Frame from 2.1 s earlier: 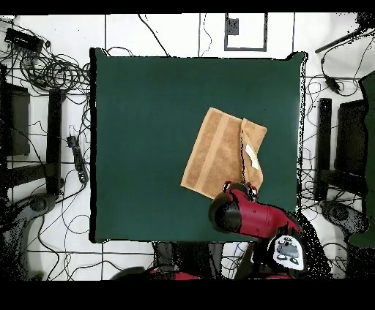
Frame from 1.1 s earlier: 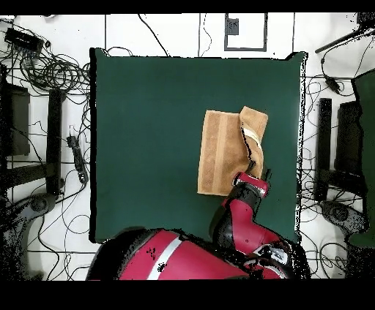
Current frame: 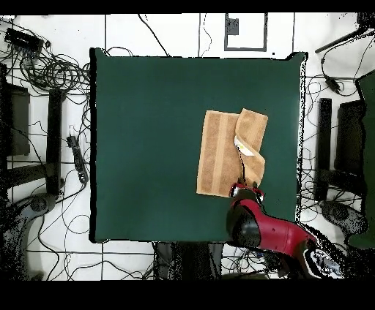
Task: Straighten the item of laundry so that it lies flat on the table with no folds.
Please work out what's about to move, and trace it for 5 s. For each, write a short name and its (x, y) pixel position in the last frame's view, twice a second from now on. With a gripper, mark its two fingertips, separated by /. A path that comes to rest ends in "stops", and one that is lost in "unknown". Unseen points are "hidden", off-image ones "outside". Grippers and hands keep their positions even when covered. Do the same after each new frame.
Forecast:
gripper: (241, 180)/(252, 183) (234, 175)/(245, 178) (233, 172)/(245, 174) (237, 171)/(248, 174) (237, 167)/(249, 169) (241, 157)/(253, 159) (253, 156)/(264, 159) (261, 152)/(272, 155) (257, 152)/(269, 154) (249, 154)/(260, 156) (246, 154)/(256, 155)

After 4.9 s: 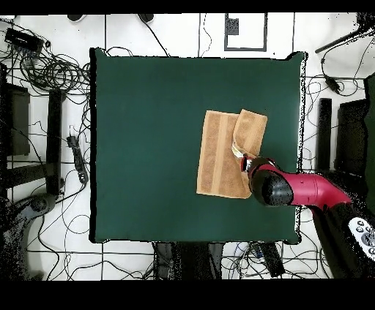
gripper: (246, 154)/(256, 155) (251, 154)/(251, 154) (254, 153)/(254, 153) (264, 153)/(264, 153) (271, 161)/(271, 161) (267, 156)/(280, 157) (265, 160)/(277, 160) (255, 160)/(267, 160) (253, 159)/(264, 159) (255, 158)/(260, 158) (257, 158)/(257, 158)

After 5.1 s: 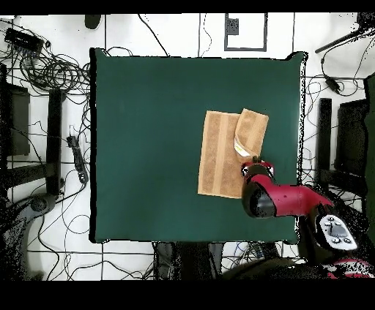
tan towel: (231, 154) (231, 154) (228, 155) (228, 158) (229, 160) (233, 162) (239, 166) (243, 169) stops
gripper: (257, 158)/(257, 158) (257, 159)/(257, 159) (248, 167)/(248, 167) (246, 178)/(246, 178) (249, 182)/(249, 182) (271, 194)/(271, 194) (286, 202)/(286, 202) (292, 198)/(303, 203) (299, 197)/(311, 203) (294, 191)/(306, 197) (272, 175)/(282, 181)

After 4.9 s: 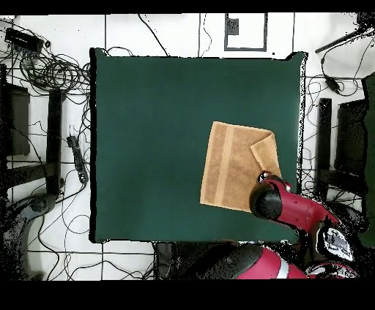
tan towel: (244, 169) (244, 169) (244, 169) (244, 168) (244, 168) (241, 166) (233, 163) (226, 160) stops
gripper: (273, 175)/(283, 181) (252, 170)/(262, 176) (242, 170)/(253, 175) (241, 166)/(251, 170) (241, 166)/(251, 170) (239, 165)/(249, 170) (228, 161)/(239, 164) (221, 158)/(231, 161) stops

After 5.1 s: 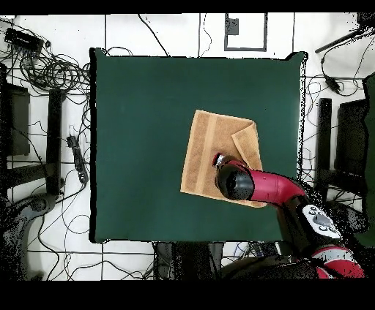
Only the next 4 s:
tan towel: (224, 159) (225, 159) (225, 159) (225, 159) (225, 159) (227, 158) (233, 156) (237, 156) (237, 156)
gripper: (221, 155)/(231, 159) (221, 156)/(231, 159) (221, 155)/(232, 158) (222, 154)/(232, 158) (223, 154)/(232, 158) (223, 155)/(233, 158) (241, 150)/(252, 151) (272, 144)/(284, 146) (286, 142)/(297, 144)

